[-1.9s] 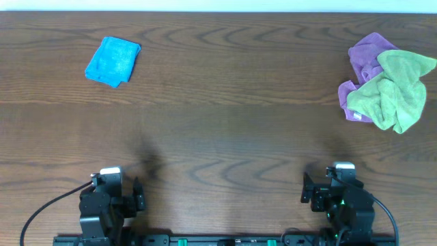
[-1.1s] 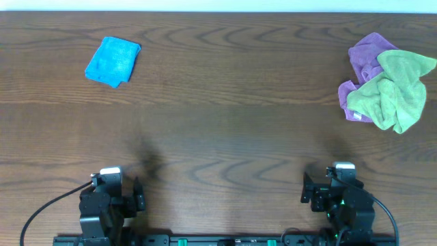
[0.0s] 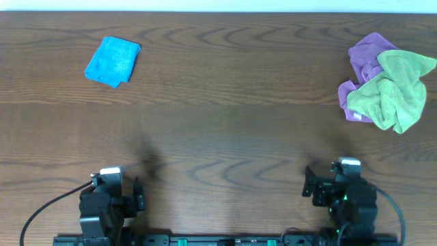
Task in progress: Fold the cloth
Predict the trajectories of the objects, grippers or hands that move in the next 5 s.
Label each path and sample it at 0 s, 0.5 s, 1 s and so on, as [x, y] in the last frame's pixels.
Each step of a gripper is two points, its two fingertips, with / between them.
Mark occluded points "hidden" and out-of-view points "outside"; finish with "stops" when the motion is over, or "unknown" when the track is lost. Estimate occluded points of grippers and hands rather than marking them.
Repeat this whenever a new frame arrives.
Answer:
green cloth with white tag: [397, 90] [397, 90] [397, 90] [397, 90] [397, 90] [397, 90] [397, 88] [387, 82] [316, 91] [258, 109] [235, 126]
plain green cloth: [386, 90] [386, 90] [386, 90] [386, 90] [386, 90] [386, 90] [386, 90] [383, 88] [385, 79] [386, 74] [386, 74]
robot's right gripper: [309, 168]/[344, 172] [340, 129]/[379, 141] [372, 87]/[411, 103] [399, 85]/outside [381, 85]/[411, 98] [372, 88]/[391, 96] [382, 89]/[383, 90] [390, 70]/[390, 70] [316, 67]/[316, 67] [227, 103]/[229, 101] [199, 133]/[214, 114]

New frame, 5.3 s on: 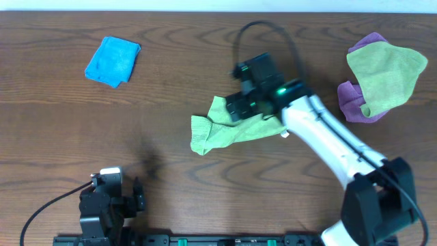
green cloth with white tag: [234, 126] [234, 126] [234, 126] [234, 124] [234, 117] [238, 103] [232, 105] [226, 106] [219, 109] [210, 115] [210, 115]
robot's right gripper: [229, 107]/[255, 99] [269, 111]/[295, 115] [274, 123]/[294, 128] [276, 119]/[294, 124] [281, 114]/[281, 114] [279, 53]/[279, 53] [258, 55]/[258, 55] [209, 61]/[209, 61] [174, 102]/[174, 102] [164, 119]/[172, 110] [222, 76]/[234, 74]

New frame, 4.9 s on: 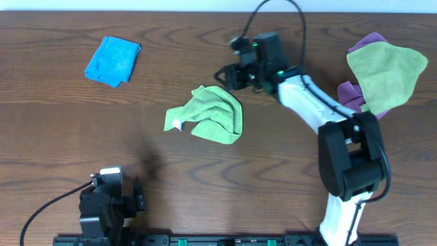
green cloth with white tag: [210, 115] [210, 115] [210, 115] [219, 103] [240, 81] [264, 78] [289, 77] [227, 98] [191, 111] stops
robot's right gripper: [217, 75]/[230, 72] [220, 88]/[231, 86] [220, 92]/[226, 91] [229, 79]/[229, 79] [260, 55]/[260, 55] [296, 37]/[296, 37] [315, 27]/[315, 27] [229, 56]/[229, 56] [169, 109]/[179, 95] [230, 89]/[251, 83] [243, 115]/[260, 115]

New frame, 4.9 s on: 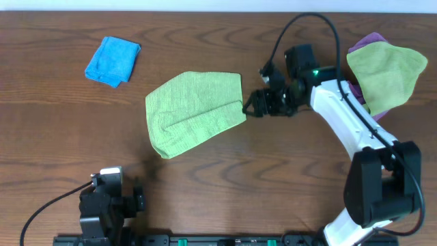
green cloth with white tag: [191, 111] [191, 111] [191, 111] [191, 111] [191, 112] [194, 115] [197, 117] [197, 117] [197, 117] [198, 116] [210, 86]
robot's left gripper: [100, 182]/[136, 179] [100, 182]/[136, 179] [104, 181]/[139, 179] [104, 181]/[139, 177] [107, 174]/[141, 169] [133, 163]/[157, 152] [157, 154]/[174, 135] [159, 164]/[174, 140] [158, 160]/[170, 141] [169, 149]/[169, 148] [160, 83]/[161, 82]
robot's right gripper: [244, 112]/[261, 112] [243, 117]/[257, 119] [241, 113]/[254, 115] [234, 116]/[245, 117] [236, 115]/[236, 115] [238, 118]/[238, 118] [240, 121]/[240, 121] [240, 122]/[240, 122] [240, 121]/[240, 121] [240, 122]/[240, 122] [247, 80]/[247, 80]

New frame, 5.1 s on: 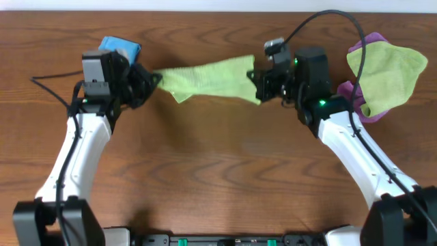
green cloth with white tag: [213, 79] [212, 71] [220, 86] [225, 120] [230, 127] [236, 124] [239, 122] [244, 120] stops
robot's left gripper: [159, 72]/[160, 72] [162, 34]/[162, 33] [174, 95]/[175, 94] [185, 150]/[186, 149] [188, 144]/[189, 143] [194, 106]/[195, 105] [202, 91]/[202, 91] [206, 86]/[207, 86] [212, 88]/[213, 87] [213, 79]/[214, 79] [216, 84]/[216, 84]
robot's right gripper: [249, 70]/[249, 70] [261, 40]/[261, 40] [268, 91]/[268, 91] [274, 134]/[274, 134] [278, 144]/[278, 144] [287, 142]/[287, 142] [289, 137]/[289, 137] [295, 128]/[295, 128] [289, 108]/[295, 110] [288, 110]/[307, 113] [295, 105]/[319, 116]

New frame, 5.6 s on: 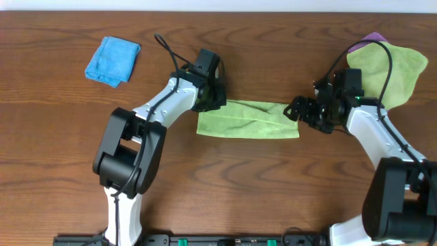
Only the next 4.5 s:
green cloth with white tag: [247, 120] [246, 120] [245, 120] [247, 113] [237, 112] [223, 117] [216, 119] [212, 121] stops
robot's left gripper: [219, 104]/[219, 104] [218, 107]/[218, 107] [217, 107]/[218, 107] [215, 109]/[215, 108] [215, 108]/[215, 108] [211, 110]/[212, 110] [198, 100]/[199, 100] [182, 90]/[183, 90] [180, 91]/[181, 91] [168, 93]/[176, 90]
robot's right gripper: [285, 112]/[307, 121] [282, 115]/[302, 124] [280, 117]/[288, 120] [292, 103]/[292, 103] [268, 90]/[268, 90] [225, 106]/[225, 106] [212, 114]/[212, 114] [205, 114]/[205, 114] [186, 121]/[197, 116] [201, 114]/[224, 107]

